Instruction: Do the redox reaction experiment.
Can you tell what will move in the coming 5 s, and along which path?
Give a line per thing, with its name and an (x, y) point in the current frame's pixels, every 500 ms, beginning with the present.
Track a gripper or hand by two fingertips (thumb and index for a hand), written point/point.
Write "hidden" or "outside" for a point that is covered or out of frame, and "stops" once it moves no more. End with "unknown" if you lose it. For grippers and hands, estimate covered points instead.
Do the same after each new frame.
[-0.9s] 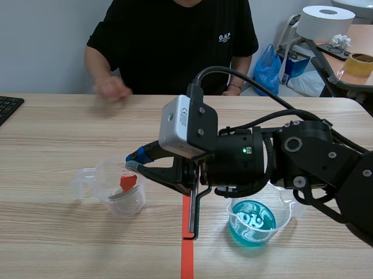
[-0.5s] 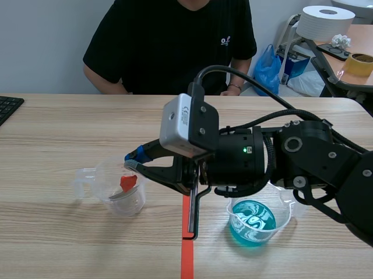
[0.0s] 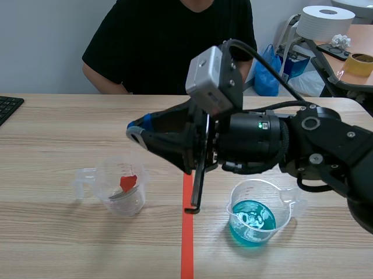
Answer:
metal plate with red clip: (126, 188) (126, 188) (126, 188) (126, 188) (126, 188) (126, 188) (126, 188) (126, 188) (126, 188) (126, 187) (126, 178)
robot's right gripper: (134, 132)/(134, 132) (125, 47)/(125, 47) outside outside outside (139, 50)/(177, 12) (181, 154)/(205, 90) (172, 208)/(194, 136) (144, 202)/(169, 140) (127, 192)/(151, 132) (132, 177)/(146, 142)

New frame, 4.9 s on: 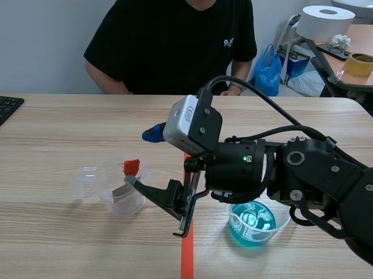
metal plate with red clip: (126, 180) (126, 173) (128, 168) (129, 161) (125, 142) (126, 104) (161, 82) (197, 85) (230, 98) (261, 113) (293, 127)
hand on the right: outside outside outside (207, 3)/(211, 1) outside outside (210, 71)/(212, 82) outside outside outside outside
robot's right gripper: (132, 178)/(147, 141) (131, 170)/(139, 149) (135, 159)/(135, 157) (137, 140)/(138, 139) (120, 112)/(121, 110) (117, 59)/(118, 57) (162, 26)/(163, 25) (207, 28)/(208, 27) (235, 56)/(236, 55) (286, 90)/(287, 88) (325, 85)/(326, 84)

